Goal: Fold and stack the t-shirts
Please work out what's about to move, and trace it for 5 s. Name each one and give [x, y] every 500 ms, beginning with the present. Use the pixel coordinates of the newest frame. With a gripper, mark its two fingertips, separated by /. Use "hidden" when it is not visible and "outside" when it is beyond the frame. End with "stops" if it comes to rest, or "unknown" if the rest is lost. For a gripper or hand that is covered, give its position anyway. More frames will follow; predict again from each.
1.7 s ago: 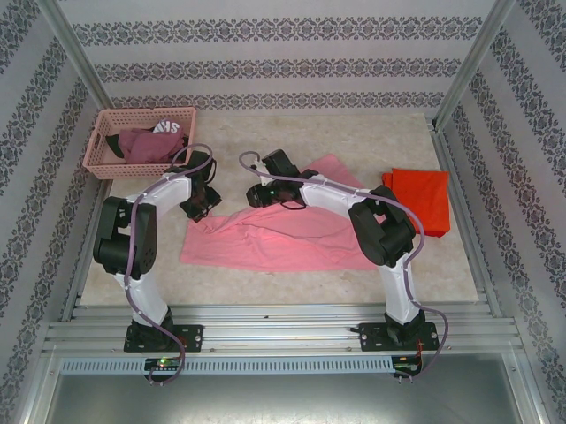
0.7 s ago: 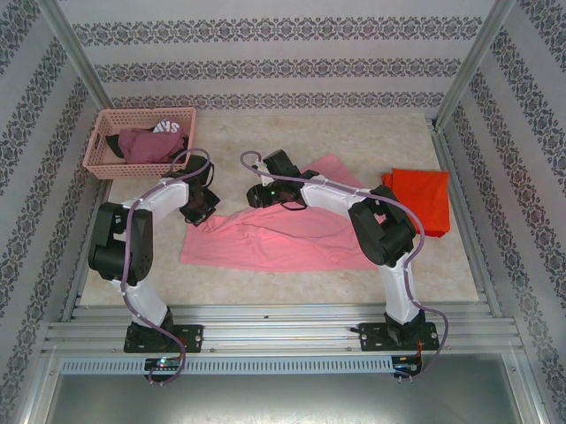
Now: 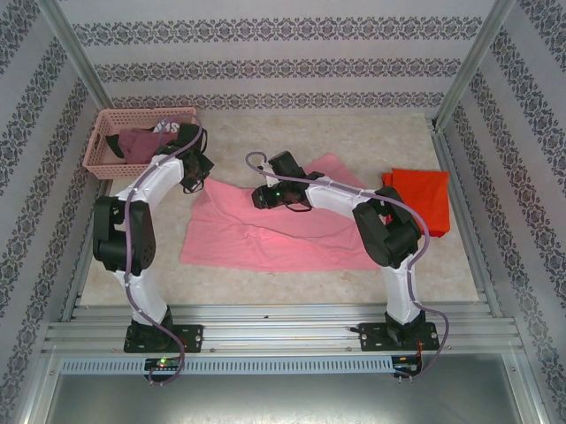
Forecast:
robot's left gripper: [204, 172]/[204, 172] [192, 188]/[208, 169] [198, 224]/[212, 204] [190, 240]/[202, 220] [184, 222]/[196, 204] [187, 201]/[197, 188] [188, 203]/[195, 194] [191, 198]/[191, 198] [190, 198]/[197, 189] [192, 195]/[199, 187] [195, 192]/[195, 192]
robot's right gripper: [254, 198]/[262, 196] [256, 195]/[265, 193] [289, 200]/[298, 201] [289, 199]/[299, 200] [289, 194]/[299, 195] [298, 197]/[307, 198] [298, 196]/[307, 197] [305, 180]/[314, 181] [314, 163]/[323, 165] [316, 172]/[325, 173] [316, 172]/[326, 173]

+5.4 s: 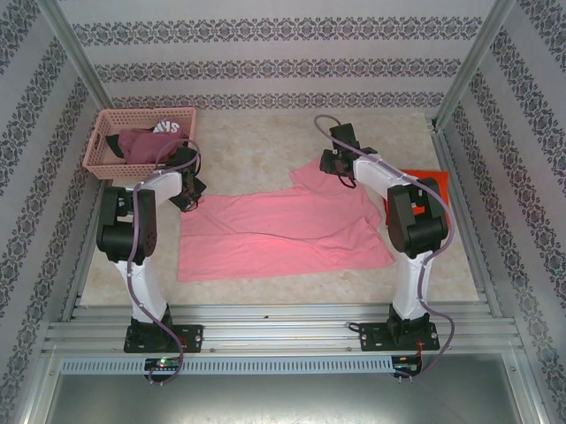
pink t-shirt: [285, 229] [285, 229] [285, 229] [285, 229] [286, 228] [286, 232] [286, 238] [285, 248] stops
robot's left gripper: [196, 195]/[196, 195] [195, 193]/[195, 193] [196, 196]/[196, 196] [197, 196]/[197, 196] [192, 188]/[192, 188] [186, 183]/[186, 183] [180, 204]/[180, 204] [181, 223]/[181, 223] [182, 232]/[182, 232] [184, 236]/[184, 236] [190, 252]/[190, 252]
robot's right gripper: [325, 160]/[335, 162] [323, 158]/[332, 160] [322, 159]/[331, 160] [326, 161]/[327, 161] [332, 157]/[332, 157] [347, 154]/[347, 154] [356, 178]/[356, 178] [365, 212]/[365, 212] [369, 227]/[369, 227] [370, 236]/[370, 236] [367, 251]/[367, 251]

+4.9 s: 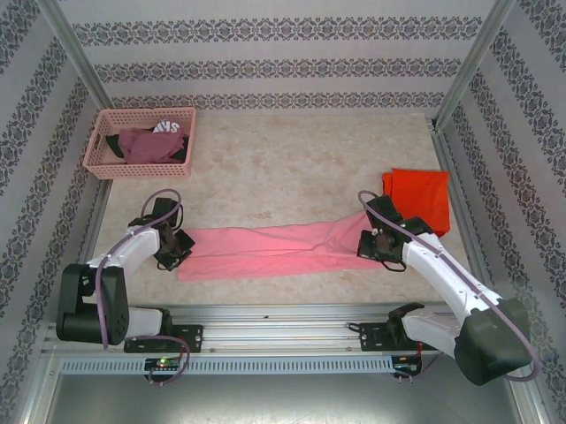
robot's left gripper: [189, 252]/[189, 252] [191, 250]/[191, 250] [190, 249]/[190, 249] [192, 231]/[192, 231] [185, 264]/[197, 251] [179, 247]/[201, 225] [193, 235]/[212, 213] [195, 234]/[216, 214] [197, 234]/[219, 218] [222, 226]/[247, 217] [222, 243]/[247, 234]
robot's right gripper: [368, 249]/[368, 249] [365, 246]/[365, 246] [362, 235]/[362, 235] [360, 235]/[360, 235] [354, 228]/[365, 230] [348, 207]/[359, 209] [366, 214]/[375, 217] [365, 229]/[373, 232] [378, 224]/[392, 231] [361, 247]/[375, 254] [345, 212]/[359, 217]

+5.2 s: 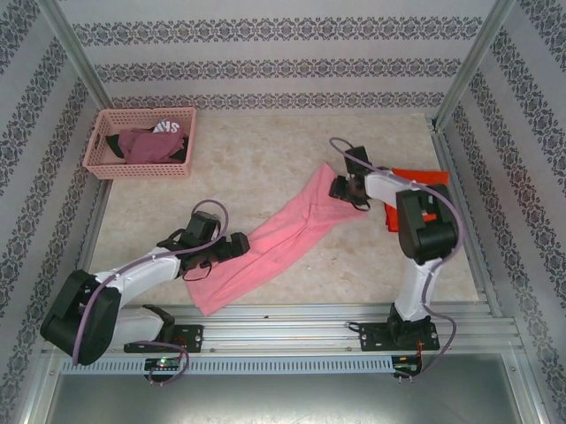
pink t-shirt: [275, 240] [274, 231] [274, 227] [274, 225] [278, 218] [282, 212] [284, 208] stops
robot's left gripper: [225, 253]/[249, 243] [239, 251]/[264, 244] [234, 237]/[260, 231] [239, 243]/[265, 237] [257, 243]/[280, 236] [244, 235]/[270, 232] [240, 235]/[266, 232] [238, 234]/[265, 231] stops
robot's right gripper: [334, 190]/[347, 194] [309, 149]/[322, 152] [309, 171]/[323, 174] [298, 176]/[311, 179] [294, 149]/[307, 152] [295, 138]/[307, 140] [289, 154]/[297, 154] [290, 156]/[294, 156] [292, 156]/[292, 156] [289, 150]/[296, 149] [293, 161]/[295, 161]

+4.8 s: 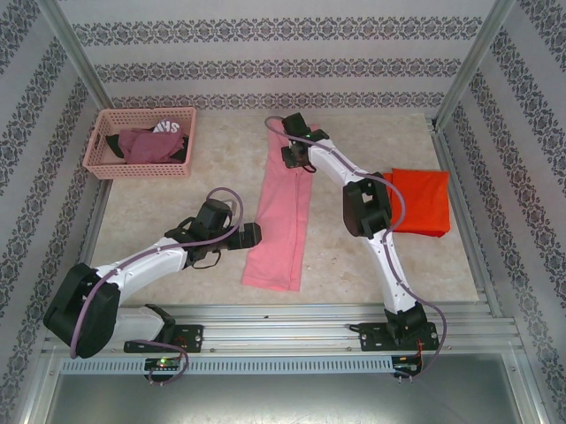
robot's right gripper: [290, 158]/[296, 157] [294, 160]/[294, 160] [293, 159]/[293, 159] [289, 171]/[294, 168] [320, 135]/[332, 137] [320, 149]/[327, 152] [320, 147]/[320, 147] [301, 135]/[301, 135] [289, 142]/[290, 142] [291, 140]/[300, 141] [290, 148]/[296, 149]

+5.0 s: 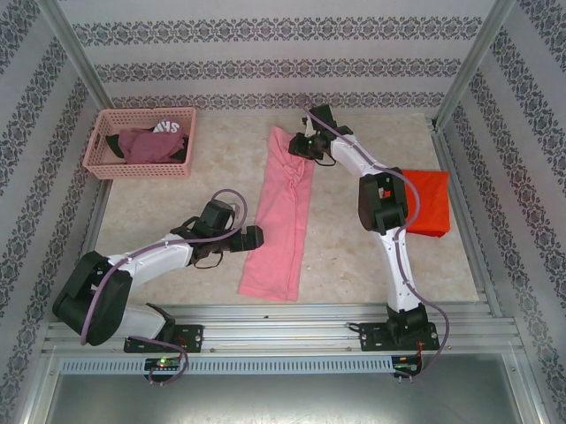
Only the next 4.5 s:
pink t-shirt: [281, 216] [284, 211] [286, 206] [289, 201] [290, 201] stops
robot's left gripper: [238, 239]/[264, 235] [239, 238]/[264, 234] [237, 234]/[262, 230] [234, 229]/[260, 225] [230, 227]/[257, 224] [216, 218]/[243, 213] [205, 224]/[231, 217] [204, 225]/[230, 218] stops
robot's right gripper: [291, 147]/[296, 149] [291, 170]/[300, 172] [276, 218]/[285, 218] [290, 197]/[302, 197] [291, 187]/[318, 179] [281, 253]/[292, 226] [274, 279]/[277, 257] [276, 276]/[277, 257] [281, 266]/[281, 265] [283, 264]/[283, 263]

